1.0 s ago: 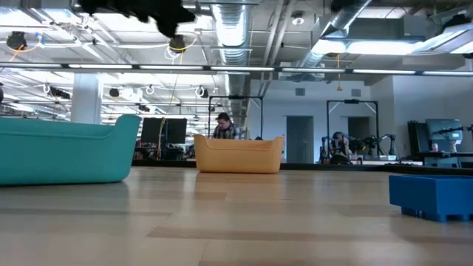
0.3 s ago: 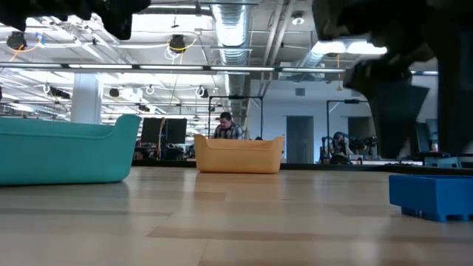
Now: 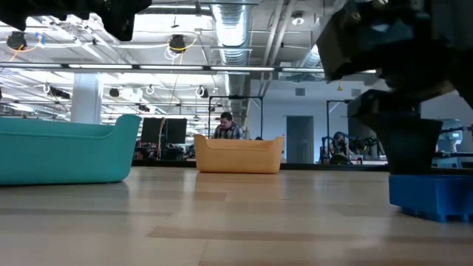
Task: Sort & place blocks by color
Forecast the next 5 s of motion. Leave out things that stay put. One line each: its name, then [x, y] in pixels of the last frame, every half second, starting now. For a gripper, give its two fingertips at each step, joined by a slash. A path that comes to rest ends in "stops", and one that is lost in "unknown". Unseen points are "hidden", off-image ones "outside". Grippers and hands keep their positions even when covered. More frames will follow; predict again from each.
blue toy block: [439, 197] [399, 183] [146, 48] [124, 18] [65, 129] hidden hidden hidden hidden hidden hidden
robot's left gripper: outside [148, 3]/outside outside outside outside outside outside outside [109, 25]/[109, 25] [108, 52]/[108, 52] [108, 52]/[108, 52]
robot's right gripper: outside/[401, 199] [390, 203]/[373, 199] [134, 38]/[141, 48] [122, 7]/[130, 21] [101, 18]/[123, 51] outside outside [356, 15]/[356, 16] [363, 38]/[363, 38] [357, 82]/[356, 82] [363, 105]/[361, 106]

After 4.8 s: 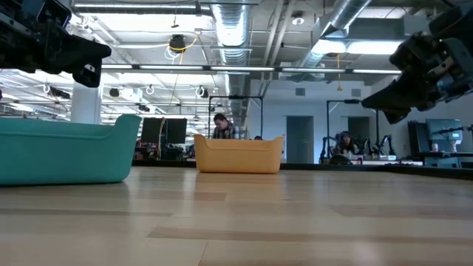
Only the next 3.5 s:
robot's right gripper: [361, 100]/[360, 102] [363, 105]/[361, 106] [363, 105]/[361, 106] [371, 111]/[370, 112] [372, 65]/[371, 67] [371, 69]/[370, 71] stops

